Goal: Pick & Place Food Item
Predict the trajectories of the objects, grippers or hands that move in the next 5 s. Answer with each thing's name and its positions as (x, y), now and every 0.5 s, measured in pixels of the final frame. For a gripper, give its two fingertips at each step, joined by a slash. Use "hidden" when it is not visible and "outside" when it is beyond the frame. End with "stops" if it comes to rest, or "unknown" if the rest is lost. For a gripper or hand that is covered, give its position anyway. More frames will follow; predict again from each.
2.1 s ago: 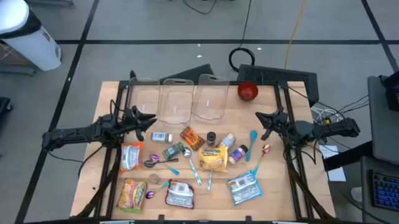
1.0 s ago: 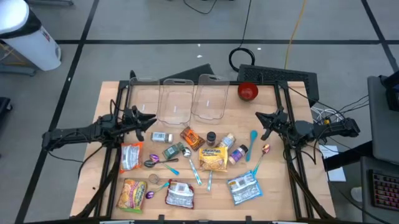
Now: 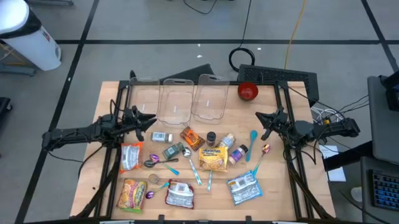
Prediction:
robot's left gripper: (157, 116)/(158, 120) (157, 116)/(158, 120) (157, 116)/(158, 120) (157, 116)/(158, 120) (147, 104)/(146, 107) (132, 92)/(131, 95) (152, 91)/(152, 96) (163, 84)/(165, 88) (160, 72)/(162, 77) (171, 82)/(173, 90) (170, 87)/(173, 94)
robot's right gripper: (254, 116)/(254, 116) (254, 116)/(254, 116) (257, 113)/(257, 113) (242, 113)/(243, 113) (226, 114)/(226, 114) (225, 115)/(225, 115) (233, 105)/(233, 102) (232, 109)/(235, 99) (231, 110)/(234, 100) (213, 123)/(216, 110) (214, 128)/(216, 116)

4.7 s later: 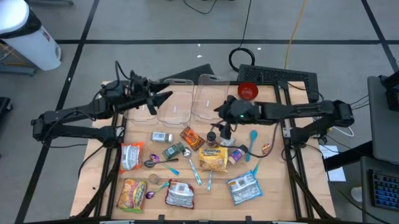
robot's left gripper: (170, 84)/(173, 92) (171, 90)/(174, 98) (171, 90)/(175, 98) (172, 95)/(175, 103) (172, 96)/(175, 104) (172, 95)/(175, 103) stops
robot's right gripper: (211, 124)/(214, 111) (213, 135)/(214, 122) (209, 143)/(210, 131) (210, 143)/(212, 132) (209, 139)/(213, 129) stops

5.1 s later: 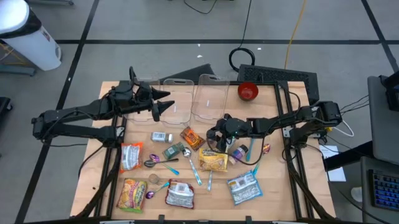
brown spice jar with black lid: (211, 138) (204, 133) (196, 123) (195, 123) (194, 121) (194, 120) (193, 120) (193, 119) (194, 117) (192, 111) (189, 103)
robot's left gripper: (171, 93)/(175, 101) (174, 95)/(177, 103) (192, 111)/(194, 120) (192, 117)/(193, 127) (191, 117)/(193, 127) (192, 116)/(193, 126) (192, 118)/(193, 124) (193, 118)/(193, 125) (193, 117)/(194, 124) (193, 108)/(193, 115) (189, 97)/(189, 103)
robot's right gripper: (208, 137)/(210, 130) (202, 132)/(204, 125) (197, 123)/(198, 116) (196, 123)/(197, 115) (195, 121)/(196, 114) (195, 119)/(195, 112) (195, 119)/(195, 112) (195, 120)/(195, 112) (194, 117)/(195, 108) (199, 107)/(199, 98) (204, 102)/(205, 93)

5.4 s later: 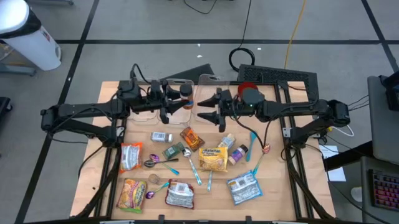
brown spice jar with black lid: (186, 96) (190, 100) (194, 100) (195, 99) (195, 99) (196, 99) (196, 99) (195, 99) (195, 102) (195, 106) (195, 108)
robot's left gripper: (188, 94)/(189, 101) (192, 99)/(192, 105) (197, 99)/(197, 105) (197, 98)/(197, 104) (197, 98)/(197, 104) (197, 97)/(197, 105) (197, 94)/(197, 104) (197, 90)/(198, 102) (188, 82)/(189, 94) (201, 90)/(200, 103) (197, 94)/(197, 106)

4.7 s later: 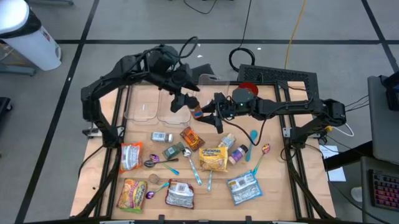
brown spice jar with black lid: (195, 108) (195, 108) (195, 108) (192, 107) (175, 95) (153, 89) (144, 100) (141, 108) (144, 103) (143, 94) (141, 88)
robot's left gripper: (199, 91)/(199, 103) (197, 97)/(197, 109) (195, 100)/(195, 108) (192, 101)/(192, 110) (173, 89)/(173, 98) (145, 73)/(148, 82) (143, 97)/(147, 103) (141, 98)/(147, 103) (143, 97)/(151, 99) (138, 89)/(145, 88) (136, 84)/(144, 83)
robot's right gripper: (197, 118)/(198, 112) (197, 119)/(197, 113) (197, 119)/(197, 112) (197, 119)/(198, 111) (205, 104)/(205, 96) (214, 91)/(214, 84) (213, 97)/(212, 92) (212, 94)/(217, 87) (215, 87)/(221, 78) (216, 84)/(222, 76) (217, 82)/(223, 74)

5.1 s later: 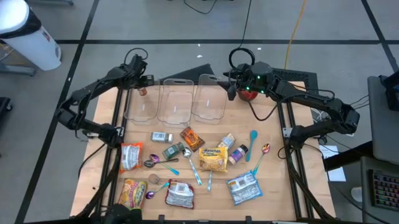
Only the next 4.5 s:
robot's left gripper: (136, 84)/(144, 83) (136, 84)/(144, 83) (136, 83)/(144, 81) (137, 85)/(144, 83) (137, 85)/(145, 84) (136, 85)/(146, 84) (136, 83)/(145, 81) (149, 85)/(154, 84) (168, 84)/(171, 84) (180, 105)/(181, 106)
robot's right gripper: (217, 82)/(223, 74) (218, 81)/(224, 73) (218, 80)/(224, 73) (218, 80)/(224, 73) (218, 80)/(224, 73) (218, 80)/(224, 73) (218, 80)/(224, 73) (217, 77)/(223, 70) (214, 81)/(219, 74) (210, 91)/(215, 82)

